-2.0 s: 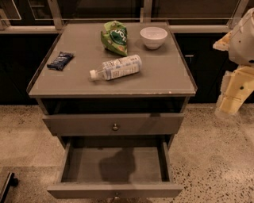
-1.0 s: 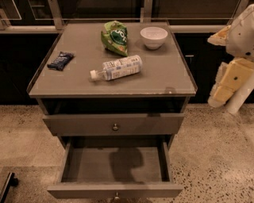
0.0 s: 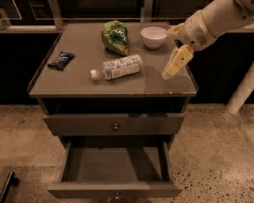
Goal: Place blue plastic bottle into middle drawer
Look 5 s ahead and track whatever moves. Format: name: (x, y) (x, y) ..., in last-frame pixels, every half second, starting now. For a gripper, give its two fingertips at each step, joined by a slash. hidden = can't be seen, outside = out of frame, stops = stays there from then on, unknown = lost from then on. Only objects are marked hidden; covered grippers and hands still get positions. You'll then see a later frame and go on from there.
clear plastic water bottle: (118, 68) (118, 68) (118, 68) (118, 68) (118, 68) (117, 69) (116, 73) (116, 73) (116, 73) (117, 77) (119, 78)
robot gripper: (166, 77)/(166, 33) (151, 79)/(150, 40) (137, 82)/(135, 46) (125, 84)/(122, 50) (117, 85)/(113, 51) (115, 84)/(111, 54) (113, 76)/(108, 61) (112, 76)/(108, 62) (112, 76)/(108, 63) (113, 80)/(108, 65) (114, 83)/(111, 64)

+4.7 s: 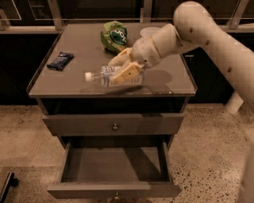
clear plastic water bottle: (117, 77) (120, 79) (129, 94) (137, 111) (138, 118) (138, 130) (137, 143) (138, 153) (137, 158) (136, 161) (138, 162)
robot gripper: (113, 80)/(108, 64) (114, 85)/(113, 64) (120, 100)/(122, 78) (126, 116)/(130, 94) (126, 122)/(131, 101) (127, 134)/(133, 114) (127, 145)/(134, 127) (128, 154)/(135, 139) (127, 158)/(135, 145) (128, 160)/(135, 149) (129, 161)/(136, 150)

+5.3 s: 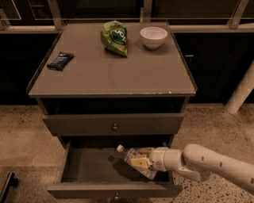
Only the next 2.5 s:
clear plastic water bottle: (138, 163) (135, 161) (131, 160) stops
robot gripper: (130, 161)/(137, 150) (127, 160)/(134, 150) (124, 159)/(130, 150) stops

